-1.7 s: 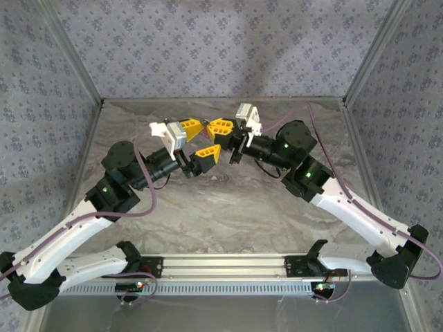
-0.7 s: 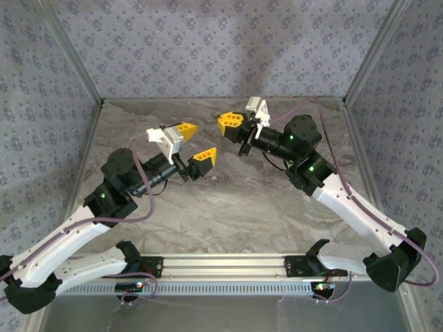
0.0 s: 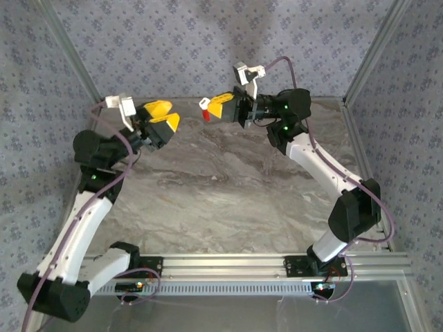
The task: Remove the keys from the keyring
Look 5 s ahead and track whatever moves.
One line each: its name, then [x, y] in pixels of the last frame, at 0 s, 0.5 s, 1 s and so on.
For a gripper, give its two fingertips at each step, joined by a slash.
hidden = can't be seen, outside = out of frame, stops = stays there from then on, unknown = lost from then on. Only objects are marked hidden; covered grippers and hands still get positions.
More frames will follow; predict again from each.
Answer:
keyring with silver key and red tag: [206, 108] [201, 116] [197, 122] [198, 123] [200, 121] [201, 120] [200, 124] [199, 128] [199, 133] [199, 139] [199, 141]
robot's left gripper: [171, 104]/[177, 115] [185, 98]/[180, 109] [202, 106]/[192, 115] [203, 106]/[189, 115] [206, 110]/[191, 121] [205, 112]/[196, 118] [191, 112]/[185, 119] [178, 122]/[185, 130] [185, 119]/[193, 128] [192, 129]/[198, 136] [192, 131]/[196, 135]
robot's right gripper: [208, 107]/[208, 107] [203, 119]/[203, 119] [201, 121]/[201, 120] [202, 121]/[202, 120] [205, 119]/[205, 119] [205, 119]/[205, 119] [207, 111]/[207, 111] [207, 116]/[207, 115] [201, 136]/[201, 136] [200, 138]/[200, 138] [200, 140]/[200, 139]

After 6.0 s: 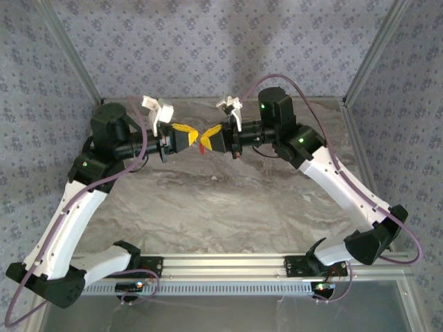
keyring with silver key and red tag: [199, 144] [200, 140] [197, 138] [193, 135] [191, 135] [192, 132] [194, 129] [194, 129] [194, 130] [197, 135] [201, 143]
robot's left gripper: [196, 133]/[197, 133] [197, 134]/[197, 134] [194, 130]/[194, 130] [185, 125]/[186, 125] [184, 127]/[185, 127] [184, 125]/[185, 125] [186, 121]/[186, 121] [187, 123]/[187, 123] [186, 123]/[186, 123] [179, 126]/[183, 127] [200, 134]/[204, 138]
robot's right gripper: [202, 140]/[202, 140] [208, 140]/[210, 134] [207, 149]/[211, 141] [197, 163]/[204, 151] [203, 141]/[209, 135] [219, 123]/[223, 120] [205, 128]/[208, 126] [202, 126]/[204, 125] [200, 123]/[200, 123] [207, 127]/[207, 127] [207, 140]/[207, 140]

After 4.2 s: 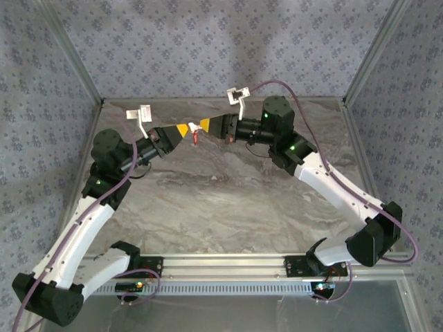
keyring with silver key and red tag: [195, 131] [199, 139] [202, 147] [205, 151] [207, 148] [208, 145] [207, 145] [206, 146] [206, 150] stops
robot's left gripper: [184, 126]/[186, 126] [186, 121]/[191, 124] [205, 142]/[207, 145] [206, 146]/[206, 146] [209, 145]/[209, 145] [208, 140]/[208, 140] [208, 141]/[208, 141] [207, 141]/[207, 141] [201, 137]/[203, 139] [207, 141]/[209, 143] [205, 139]/[207, 142]
robot's right gripper: [201, 123]/[202, 123] [208, 134]/[208, 134] [206, 140]/[206, 140] [206, 141]/[206, 141] [211, 141]/[214, 140] [212, 141]/[215, 140] [212, 136]/[214, 135] [210, 134]/[210, 134] [210, 137]/[210, 137] stops

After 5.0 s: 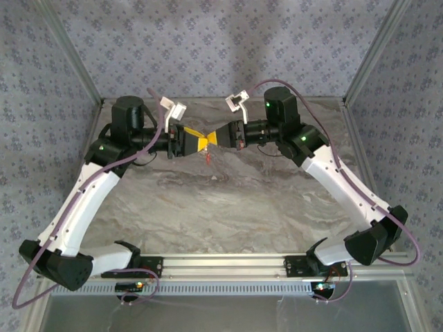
robot's left gripper: [205, 139]/[207, 142] [207, 142]/[208, 144] [211, 146]/[211, 147] [210, 144]/[212, 148] [207, 143]/[207, 143] [207, 144]/[207, 144] [208, 142]/[208, 142] stops

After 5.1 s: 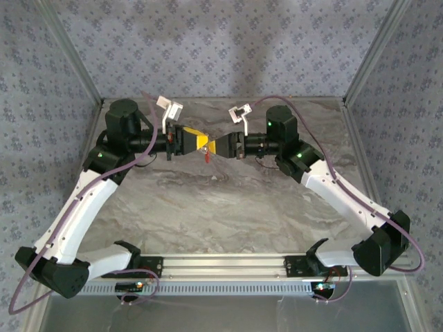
robot's right gripper: [207, 147]/[210, 146] [212, 144]/[215, 143] [208, 146]/[210, 145] [206, 145]/[207, 145] [204, 148]/[206, 147] [202, 152]/[204, 151] [210, 147]/[213, 146] [220, 150]/[223, 148] [212, 155]/[215, 150] [214, 151]/[218, 146] [211, 154]/[214, 148]

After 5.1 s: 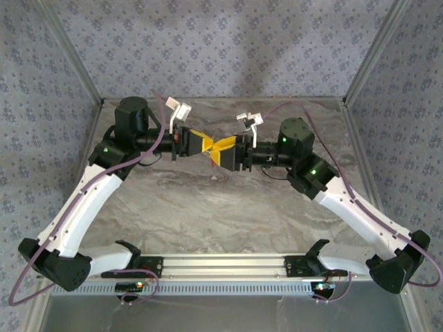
keyring with silver key and red tag: [209, 153] [210, 153] [210, 153] [211, 153] [214, 155] [214, 155] [212, 149] [209, 146] [208, 156] [210, 164] [209, 164]
robot's left gripper: [212, 143]/[212, 143] [212, 142]/[212, 142] [213, 141]/[213, 141] [215, 143]/[215, 143] [215, 145]/[215, 145] [216, 142]/[216, 142] [213, 134]/[213, 134] [211, 132]/[211, 132] [210, 144]/[210, 144] [213, 152]/[213, 152] [213, 152]/[213, 152]
robot's right gripper: [211, 154]/[213, 148] [210, 156]/[212, 152] [210, 156]/[212, 150] [206, 155]/[208, 152] [210, 154]/[213, 149] [227, 155]/[233, 148] [228, 161]/[236, 149] [205, 166]/[214, 152] [232, 129]/[237, 124] [216, 145]/[218, 142] [214, 148]/[215, 146]

